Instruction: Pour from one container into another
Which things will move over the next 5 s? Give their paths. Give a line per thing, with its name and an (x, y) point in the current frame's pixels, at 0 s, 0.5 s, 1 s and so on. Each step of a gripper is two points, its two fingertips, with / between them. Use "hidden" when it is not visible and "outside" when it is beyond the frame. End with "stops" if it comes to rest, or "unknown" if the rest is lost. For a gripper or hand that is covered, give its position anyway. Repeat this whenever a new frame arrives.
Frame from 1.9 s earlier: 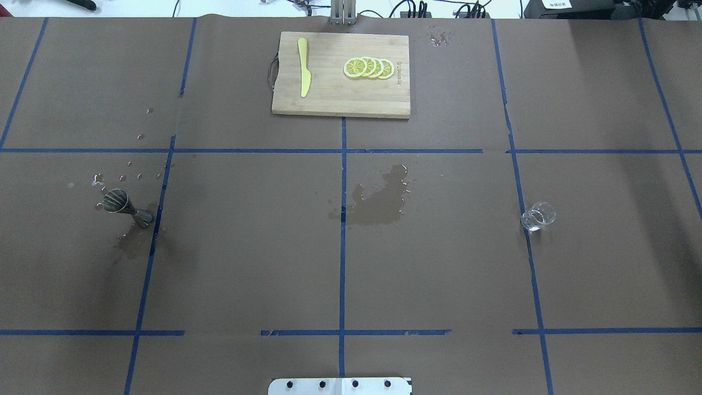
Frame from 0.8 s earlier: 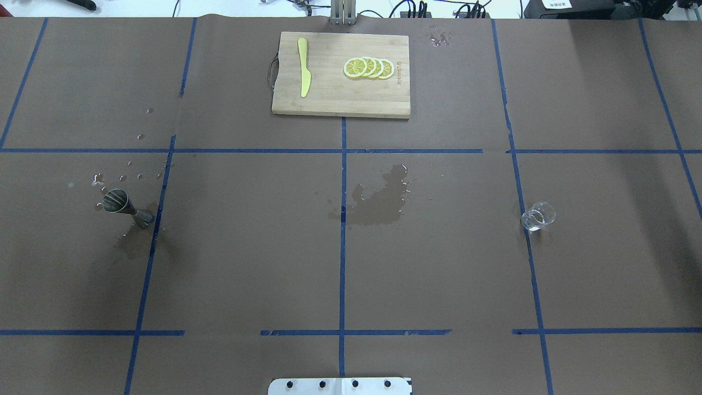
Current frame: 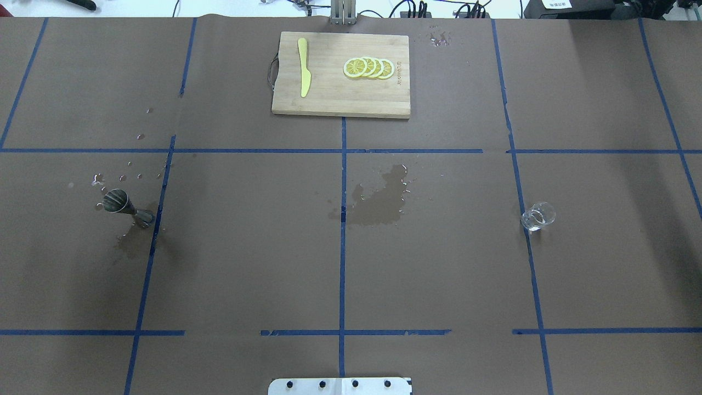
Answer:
robot's left gripper: outside outside outside outside/(13, 127) (15, 133)/(54, 143) (56, 157)/(99, 158) (81, 187)/(125, 187) (82, 211)/(126, 211) (89, 218)/(132, 218) (104, 218)/(145, 219) (116, 219)/(153, 219)
robot's right gripper: outside outside outside outside (696, 152)/outside stops

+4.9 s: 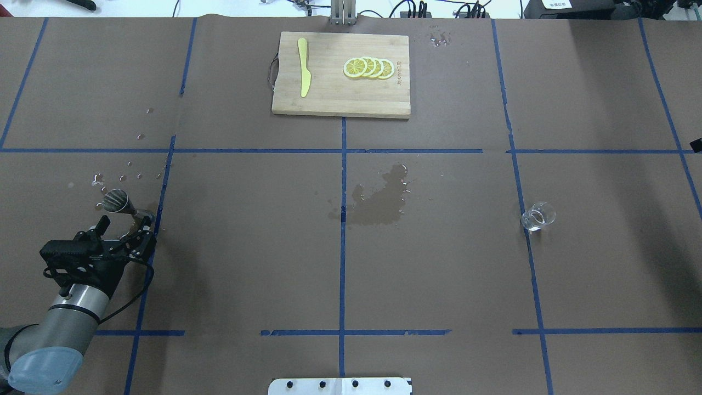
steel double jigger: (127, 207) (127, 207) (127, 207) (127, 207) (127, 207) (127, 207) (126, 204) (132, 198) (137, 195) stops
robot's left gripper: (111, 219)/(150, 219) (122, 218)/(155, 218) (118, 211)/(150, 212) (122, 209)/(153, 209) (125, 206)/(151, 205) (130, 204)/(146, 204) (130, 201)/(140, 201) (140, 193)/(150, 194) (146, 191)/(155, 191) stops
robot's right gripper: (693, 148)/outside (693, 148)/outside (693, 147)/outside (693, 147)/outside (693, 147)/outside (692, 146)/outside (691, 144)/outside (666, 123)/(697, 108) (596, 121)/(632, 107) (556, 160)/(595, 153) (536, 194)/(578, 191)

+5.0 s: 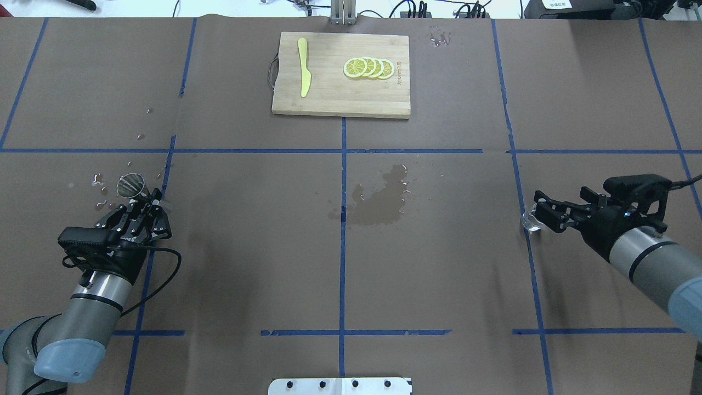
small clear glass cup: (537, 217) (537, 217) (537, 217) (537, 217) (537, 217) (537, 217) (537, 217) (537, 217) (537, 217) (535, 213) (527, 200)
robot's right gripper: (535, 195)/(578, 191) (530, 222)/(573, 218) (524, 227)/(565, 225) (511, 231)/(550, 229) (513, 230)/(552, 228) (517, 222)/(556, 221) (518, 219)/(557, 218) (514, 216)/(552, 216) (513, 213)/(548, 213) (518, 210)/(540, 210) (511, 197)/(532, 196)

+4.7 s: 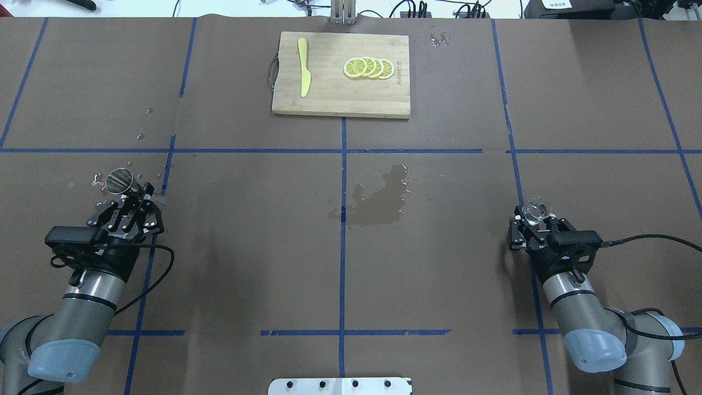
steel double jigger: (134, 191) (161, 191) (191, 191) (250, 189) (282, 183) (308, 180) (322, 179) (324, 181) (334, 181) (340, 181) (340, 183)
small clear glass cup: (534, 211) (521, 190) (506, 171) (478, 165) (449, 159) (417, 160) (394, 163) (383, 159) (380, 158) (379, 156) (374, 153)
robot's left gripper: (143, 185)/(152, 185) (162, 186)/(171, 186) (205, 187)/(215, 188) (258, 188)/(268, 190) (288, 182)/(297, 185) (315, 179)/(324, 182) (327, 180)/(336, 183) (328, 181)/(337, 184) (335, 180)/(344, 184) (345, 179)/(354, 183) (342, 181)/(351, 184)
robot's right gripper: (516, 207)/(538, 206) (503, 184)/(525, 182) (486, 170)/(508, 165) (460, 165)/(482, 160) (434, 159)/(457, 152) (401, 162)/(425, 153) (374, 165)/(398, 155) (369, 163)/(394, 152) (369, 163)/(393, 151) (369, 162)/(393, 150) (365, 158)/(389, 145)

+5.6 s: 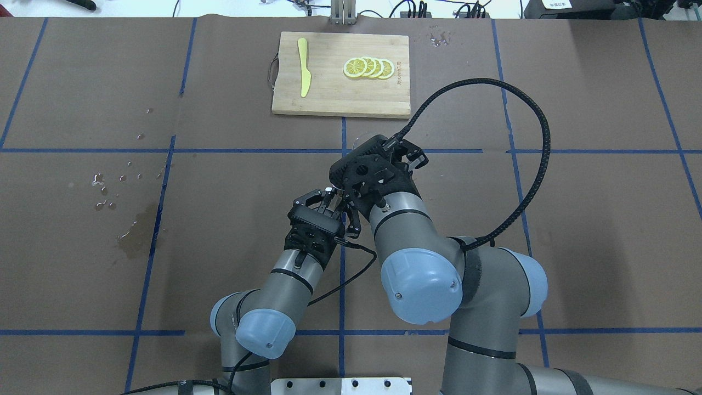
small clear glass cup: (371, 151) (370, 152) (368, 152) (367, 153) (363, 154) (359, 154) stops
robot's right gripper: (362, 155)/(385, 140) (362, 156)/(383, 139) (363, 158)/(381, 138) (363, 158)/(379, 138) (364, 159)/(377, 138) (365, 157)/(375, 135) (365, 159)/(374, 136) (367, 157)/(372, 133) (365, 155)/(369, 131) stops

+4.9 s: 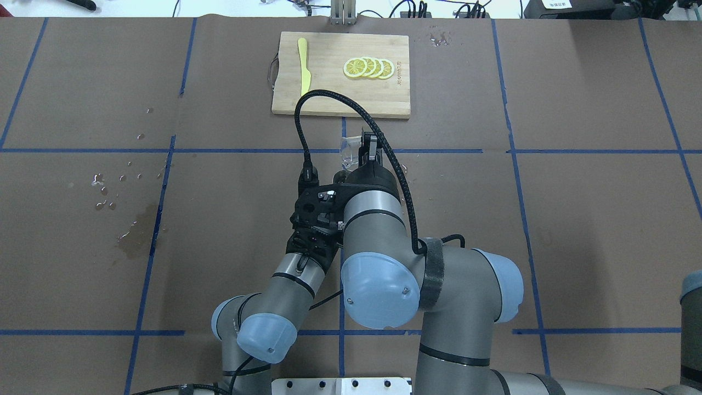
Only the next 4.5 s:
steel double jigger: (342, 187) (338, 188) (334, 189) (294, 189) (243, 190) (149, 201) (106, 209) (115, 221) (119, 226) (120, 228)
small clear glass cup: (353, 153) (361, 150) (368, 147) (406, 145) (454, 145) (492, 139) (502, 143) stops
robot's left gripper: (345, 187)/(354, 191) (346, 186)/(355, 190) (342, 185)/(351, 189) (316, 182)/(325, 186) (253, 183)/(262, 187) (163, 195)/(171, 199) (114, 203)/(123, 205) (127, 216)/(136, 218) (130, 222)/(139, 224) (131, 223)/(139, 226)
robot's right gripper: (364, 153)/(366, 128) (360, 151)/(366, 127) (359, 149)/(375, 128) (390, 148)/(414, 135) (443, 148)/(468, 139) (479, 143)/(504, 135) (487, 147)/(511, 139) stops

